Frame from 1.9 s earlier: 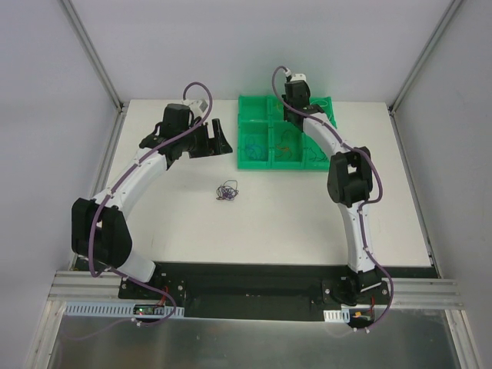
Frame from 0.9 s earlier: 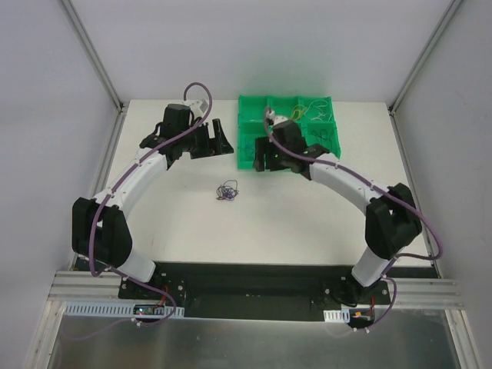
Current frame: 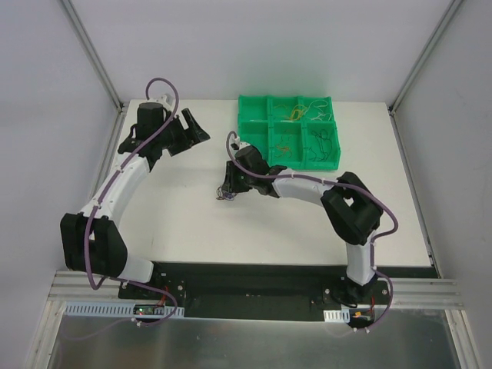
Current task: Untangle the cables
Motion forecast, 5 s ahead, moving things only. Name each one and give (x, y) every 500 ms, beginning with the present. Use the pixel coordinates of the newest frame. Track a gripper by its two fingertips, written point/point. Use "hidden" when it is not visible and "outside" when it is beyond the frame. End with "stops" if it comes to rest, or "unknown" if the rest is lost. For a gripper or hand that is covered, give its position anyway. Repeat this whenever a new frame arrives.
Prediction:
dark brown cable: (228, 189) (244, 200) (251, 195) (258, 192) (263, 178) (272, 171) (277, 171) (267, 125) (260, 105) (259, 109) (260, 114)
dark purple cable: (227, 193) (246, 207) (252, 205) (257, 202) (251, 212) (246, 222) stops
robot's left gripper: (192, 145)/(209, 136) (212, 148)/(225, 143) (238, 191)/(250, 194) (245, 198)/(263, 203) (230, 195)/(243, 192) (208, 189)/(224, 187) (212, 143)/(232, 147) (204, 148)/(225, 153) (184, 144)/(204, 145) (188, 145)/(205, 144) (189, 145)/(206, 143)
robot's right gripper: (223, 188)/(228, 187) (240, 188)/(240, 188) (253, 182)/(253, 182) (251, 183)/(251, 183) (257, 168)/(257, 168) (276, 158)/(276, 158) (282, 161)/(282, 161) (272, 103)/(272, 103) (264, 82)/(264, 82) (262, 96)/(262, 96) (258, 102)/(264, 104)

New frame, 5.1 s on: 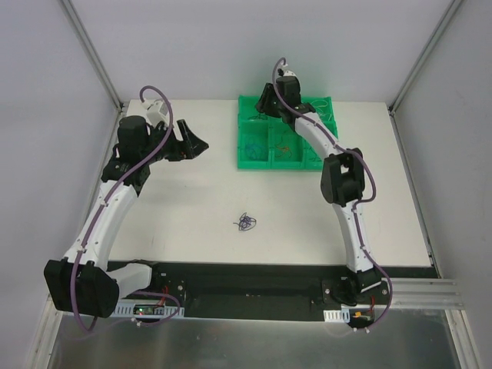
dark purple cable: (246, 222) (246, 222) (246, 222) (245, 221) (245, 222) (244, 222) (243, 221) (250, 213) (262, 200) (249, 194) (173, 202)
robot's left gripper: (190, 145)/(207, 144) (213, 162)/(225, 157) (237, 176)/(246, 173) (240, 183)/(251, 183) (237, 214)/(251, 215) (238, 217)/(245, 217) (240, 214)/(245, 214) (231, 211)/(232, 211) (183, 184)/(184, 184) (144, 178)/(145, 178) (117, 175)/(118, 174)
robot's right gripper: (257, 106)/(266, 109) (270, 149)/(284, 149) (253, 235)/(265, 231) (247, 225)/(247, 225) (250, 223)/(255, 223) (254, 223)/(260, 223) (250, 220)/(252, 220) (265, 212)/(265, 212) (326, 202)/(326, 202) (352, 204)/(353, 204) (357, 207)/(363, 209)

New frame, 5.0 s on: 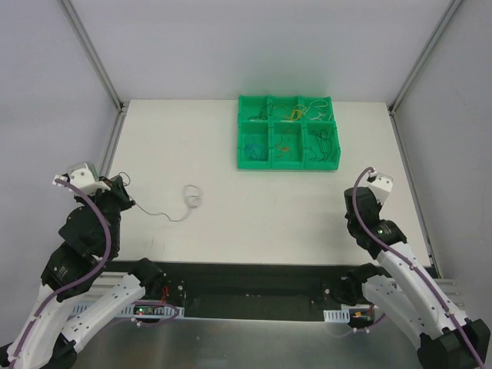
dark purple cable: (168, 202) (137, 192) (205, 197) (266, 214) (285, 220) (293, 222) (295, 224) (282, 225) (283, 226) (284, 227) (294, 209)
robot's left gripper: (116, 175)/(118, 175) (182, 168)/(183, 168) (216, 149)/(216, 150) (232, 174)/(233, 174) (257, 199)/(258, 199) (284, 208)/(294, 208) (235, 183)/(253, 187) (219, 153)/(240, 167) (214, 172)/(236, 184) stops
robot's right gripper: (357, 207)/(364, 210) (323, 203)/(337, 205) (321, 201)/(336, 203) (316, 203)/(332, 204) (304, 215)/(324, 219) (313, 212)/(334, 220) (301, 223)/(322, 228) (280, 221)/(301, 222) (281, 217)/(304, 218) (283, 220)/(308, 218) (295, 219)/(295, 219)

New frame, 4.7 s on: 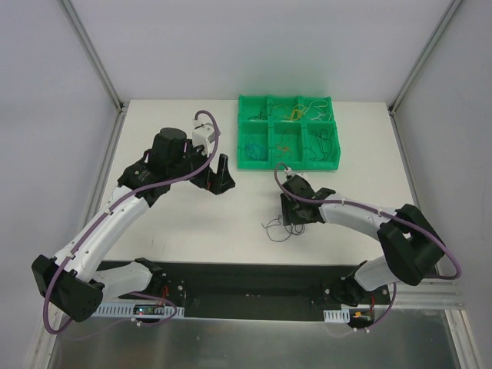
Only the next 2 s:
dark purple cable: (284, 228) (302, 193) (312, 171) (316, 157) (320, 145)
robot's right gripper: (287, 221)/(300, 219) (304, 202)/(304, 202) (340, 143)/(340, 143) (334, 132)/(334, 132) (327, 131)/(338, 134)

